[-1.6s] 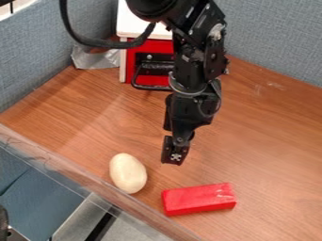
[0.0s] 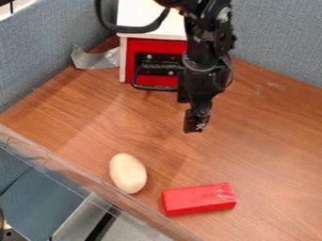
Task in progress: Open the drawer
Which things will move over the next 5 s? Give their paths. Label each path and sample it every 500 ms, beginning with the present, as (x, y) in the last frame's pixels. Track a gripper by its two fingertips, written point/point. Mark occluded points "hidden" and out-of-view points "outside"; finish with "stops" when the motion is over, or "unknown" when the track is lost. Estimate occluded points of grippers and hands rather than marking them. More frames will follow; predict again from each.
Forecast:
red drawer with black handle: (162, 63) (162, 63) (162, 63) (162, 63) (162, 63) (162, 63) (162, 63) (162, 63) (163, 67) (163, 73) (162, 78)
black robot gripper: (200, 130)/(188, 131) (202, 115)/(190, 116) (198, 108)/(186, 109) (195, 99)/(184, 100) (187, 99)/(176, 100) (175, 104)/(163, 104) (168, 103)/(155, 99) (166, 104)/(155, 96) (166, 111)/(155, 101) (164, 121)/(155, 110) (160, 131)/(152, 120)

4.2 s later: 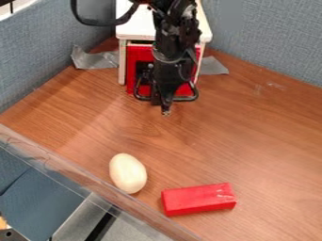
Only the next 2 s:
red drawer with black handle: (163, 69) (163, 75) (162, 80) (162, 86) (162, 89)
black robot gripper: (166, 115)/(156, 104) (163, 125)/(154, 114) (158, 136)/(150, 123) (153, 147)/(146, 133) (152, 154)/(145, 138)

